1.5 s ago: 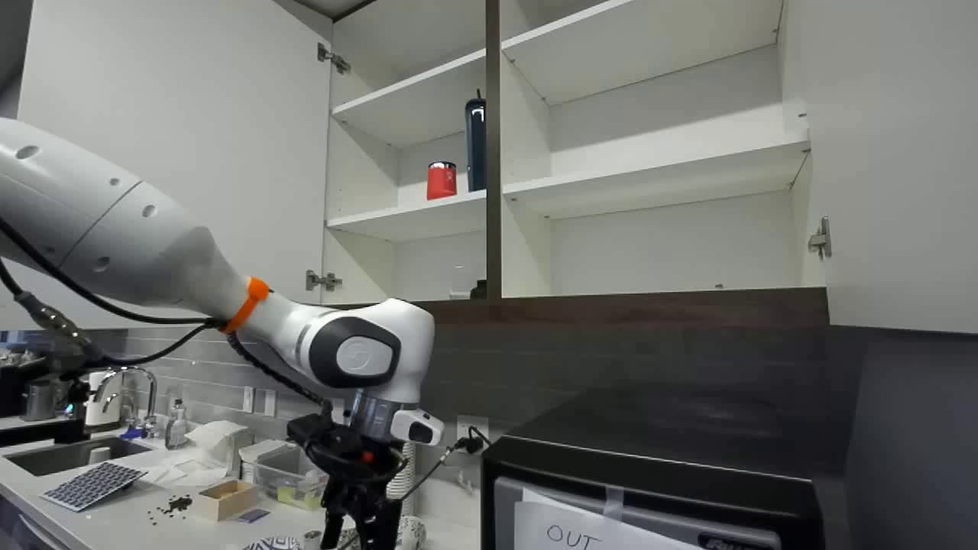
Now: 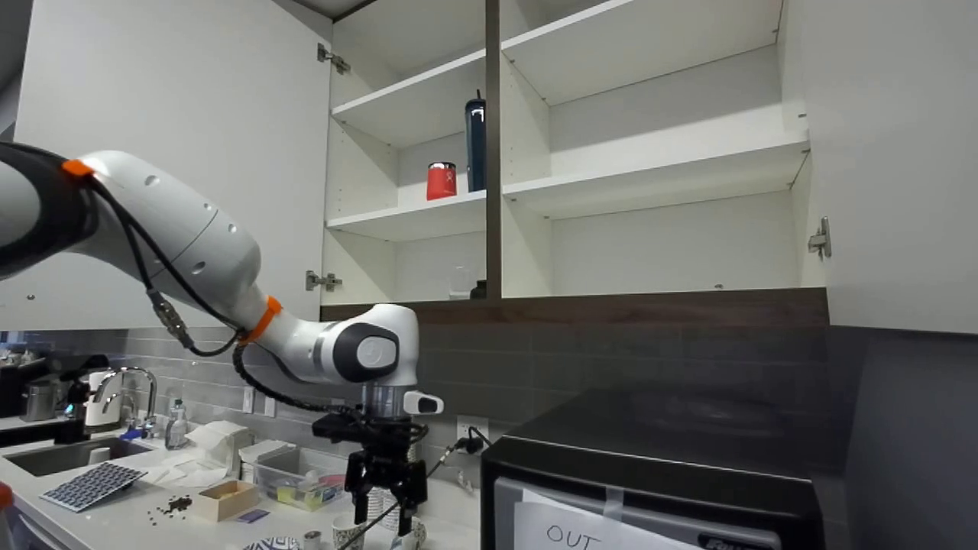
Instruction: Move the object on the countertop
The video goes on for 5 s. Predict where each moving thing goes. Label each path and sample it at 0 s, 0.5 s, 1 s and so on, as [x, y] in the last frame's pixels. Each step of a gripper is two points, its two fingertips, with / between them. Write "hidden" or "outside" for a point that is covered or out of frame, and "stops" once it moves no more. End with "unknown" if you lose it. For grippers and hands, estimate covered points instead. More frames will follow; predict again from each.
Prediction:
gripper: [405, 533]/[363, 524] [409, 533]/[367, 524] [410, 530]/[369, 522] [413, 525]/[371, 518] [419, 529]/[380, 521] [411, 543]/[382, 525] [417, 547]/[395, 525] outside/[411, 530] outside/[423, 543] outside/[443, 548] outside

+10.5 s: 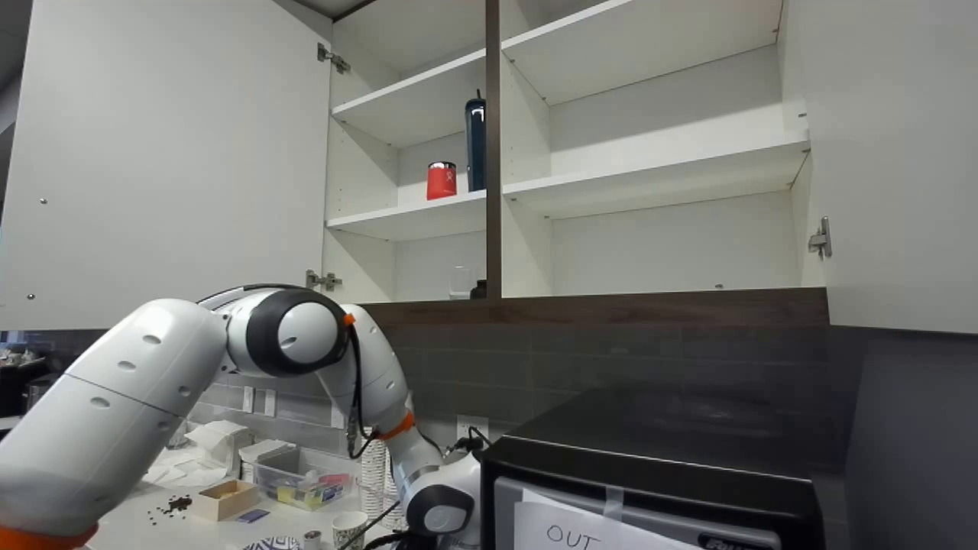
gripper: outside outside outside outside outside outside outside/[376, 544] outside/[366, 538] outside/[358, 536] outside/[348, 535] outside/[339, 537]

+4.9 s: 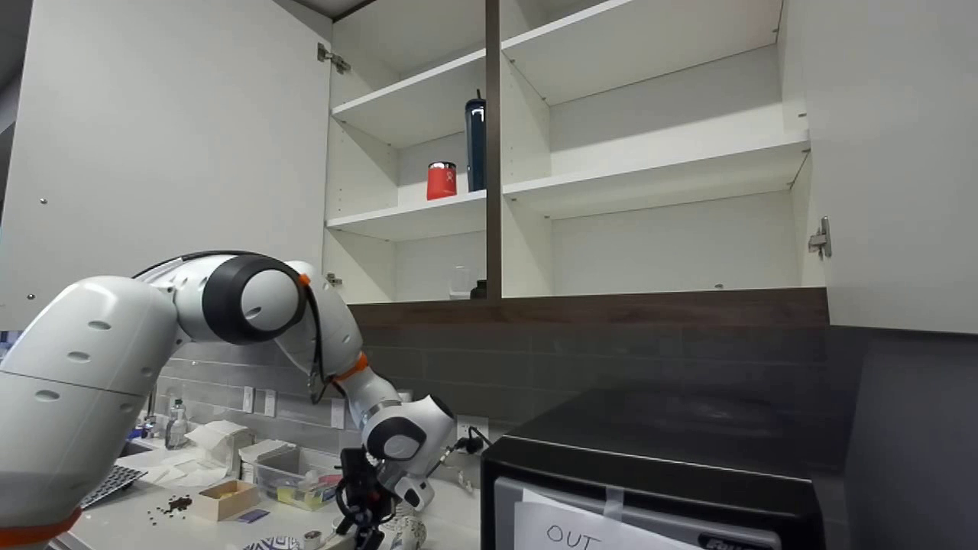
gripper: outside/[339, 536] outside/[337, 534] outside/[323, 528] outside/[314, 525] outside/[323, 527] outside/[324, 530] outside/[326, 527] outside/[349, 522] outside/[360, 528] outside/[351, 534] outside/[344, 536]

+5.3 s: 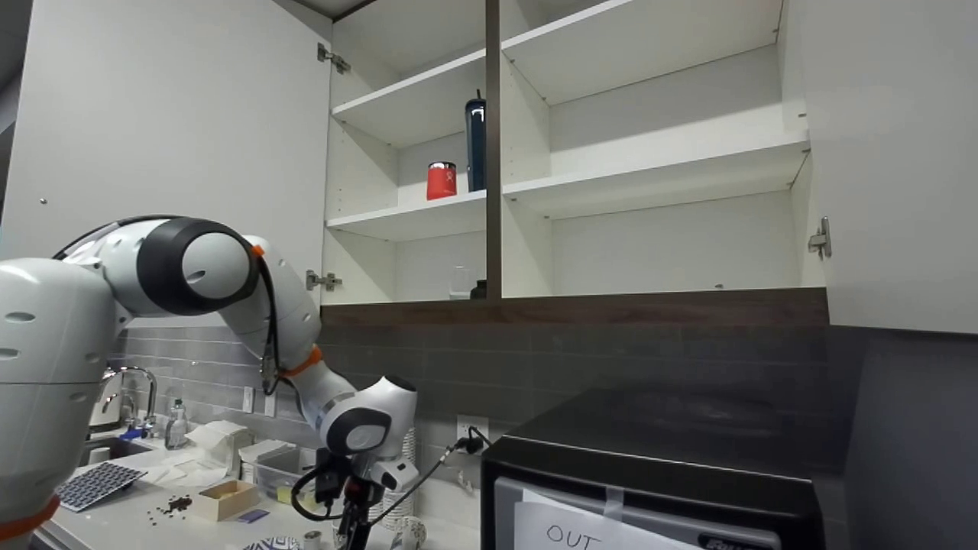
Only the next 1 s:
gripper: outside/[343, 536] outside/[345, 531] outside/[356, 517]

